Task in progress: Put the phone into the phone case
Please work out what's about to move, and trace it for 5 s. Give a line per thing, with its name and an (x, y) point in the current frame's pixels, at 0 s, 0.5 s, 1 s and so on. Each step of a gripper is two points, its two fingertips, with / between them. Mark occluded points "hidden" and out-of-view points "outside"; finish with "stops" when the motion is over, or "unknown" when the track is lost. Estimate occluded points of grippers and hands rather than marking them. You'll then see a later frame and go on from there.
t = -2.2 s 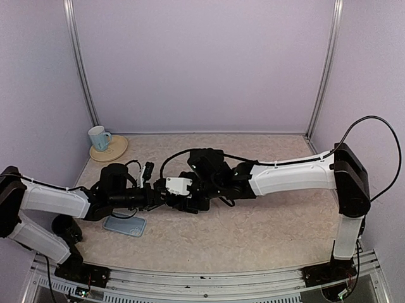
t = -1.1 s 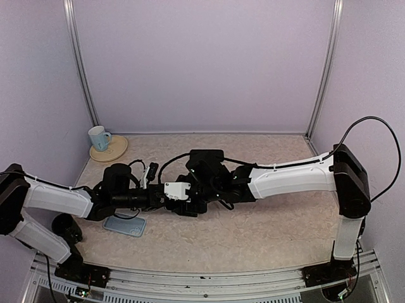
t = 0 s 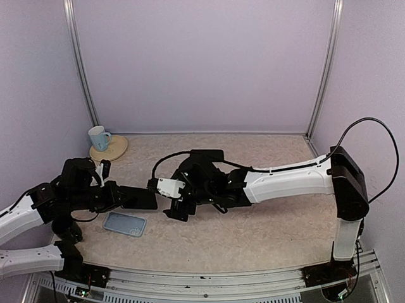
black phone: (137, 198) (122, 212) (123, 218) (129, 216) (134, 214) (149, 219) (161, 220) (153, 201) (126, 178) (122, 179) (121, 178)
light blue phone case: (125, 225) (125, 225) (125, 225) (126, 228) (129, 227) (147, 216) (162, 206) stops
robot's left gripper: (128, 196)/(130, 195) (115, 212)/(117, 211) (119, 215)/(121, 215) (126, 215)/(128, 215) (133, 213)/(135, 212) (150, 218)/(152, 217) (154, 218)/(155, 218) (146, 197)/(148, 196) (116, 179)/(118, 178) (114, 179)/(115, 178) (112, 178)/(114, 177)
robot's right gripper: (165, 212)/(171, 182) (166, 214)/(173, 185) (169, 216)/(176, 188) (186, 215)/(196, 190) (190, 231)/(194, 205) (175, 231)/(175, 203) (176, 230)/(177, 203) (178, 222)/(184, 196) (165, 205)/(179, 187) (169, 208)/(181, 196) (167, 204)/(176, 195)

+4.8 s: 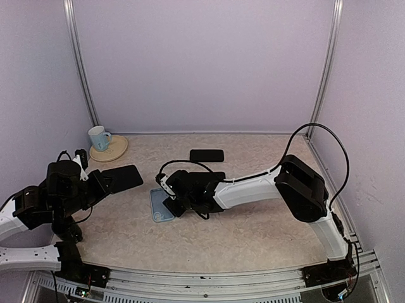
black phone: (121, 179) (121, 178) (120, 180) (124, 182) (136, 185) (143, 189) (146, 190) (149, 190) (152, 191) (164, 196) (177, 202)
light blue phone case: (161, 205) (161, 205) (164, 208) (176, 214) (192, 221) stops
robot's left gripper: (113, 179)/(114, 178) (112, 178)/(113, 177) (112, 180)/(113, 179) (114, 183)/(116, 181) (125, 184)/(126, 183) (133, 188)/(134, 187) (136, 188)/(137, 187) (137, 187)/(138, 186) (143, 190)/(144, 189) (154, 194)/(155, 194) (170, 197)/(171, 196)
robot's right gripper: (167, 205)/(177, 195) (168, 206)/(175, 200) (173, 202)/(173, 201) (180, 202)/(180, 202) (196, 212)/(196, 212) (197, 210)/(197, 209) (196, 212)/(198, 198) (193, 199)/(203, 178) (204, 181)/(222, 165) (216, 179)/(237, 168) (221, 195)/(240, 187)

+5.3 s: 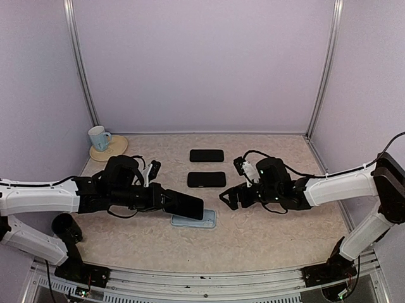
black phone: (184, 205) (188, 205) (189, 205) (191, 207) (192, 209) stops
robot's left gripper: (174, 200)/(175, 200) (178, 200)/(179, 199) (179, 200)/(180, 199) (181, 203)/(183, 202) (183, 205)/(184, 204) stops
robot's right gripper: (220, 197)/(239, 188) (220, 199)/(239, 190) (220, 200)/(239, 191) (218, 203)/(236, 196) (215, 205)/(232, 199) (213, 208)/(230, 203) (210, 214)/(226, 208) (207, 219)/(223, 211) (204, 222)/(220, 214) (203, 223)/(219, 215) (200, 226)/(216, 217)

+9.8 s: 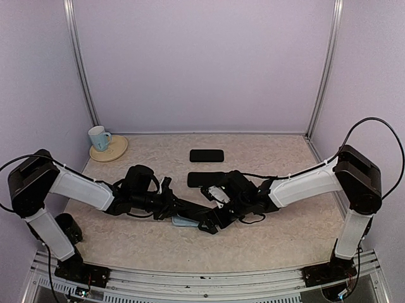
black phone: (194, 211) (194, 211) (194, 212) (195, 214) (196, 222) (196, 222) (198, 208) (199, 205) stops
light blue phone case: (194, 217) (194, 217) (195, 217) (196, 220) (196, 226) (196, 227) (197, 214) (199, 210) stops
robot's left gripper: (187, 211)/(188, 210) (188, 212)/(189, 210) (188, 212)/(189, 211) (187, 213)/(188, 211) (187, 219)/(188, 218) (186, 219)/(187, 218) (186, 206)/(187, 205) (187, 202)/(188, 201) stops
robot's right gripper: (198, 228)/(216, 217) (198, 228)/(216, 217) (199, 228)/(216, 217) (201, 229)/(217, 218) (198, 215)/(211, 205) (207, 212)/(221, 206) (208, 212)/(220, 207) (206, 210)/(213, 208) (208, 208)/(211, 208) stops

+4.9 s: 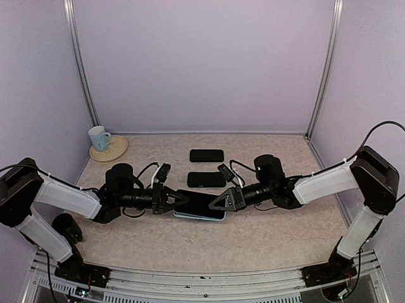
black phone: (200, 205) (198, 204) (197, 206) (200, 210) (202, 215) (204, 217) (207, 220) (207, 220) (207, 219) (207, 215) (212, 209)
light blue phone case: (200, 207) (198, 206) (197, 207) (200, 211) (202, 215) (204, 217) (207, 219) (207, 219) (207, 218) (207, 214) (212, 208)
robot's left gripper: (188, 201)/(188, 200) (183, 200)/(184, 198) (178, 197)/(179, 194) (167, 189)/(170, 183) (165, 194)/(172, 185) (180, 204)/(186, 202) (185, 204)/(188, 205) (188, 208)/(189, 208) (189, 207)/(190, 207) (190, 201)/(190, 201) (183, 194)/(183, 193)
robot's right gripper: (209, 207)/(211, 208) (209, 206)/(209, 206) (207, 205)/(208, 205) (210, 210)/(211, 210) (214, 216)/(214, 215) (217, 215)/(217, 214) (220, 218)/(219, 217) (220, 219)/(220, 217) (221, 217)/(220, 216) (222, 211)/(221, 210) (225, 207)/(225, 206)

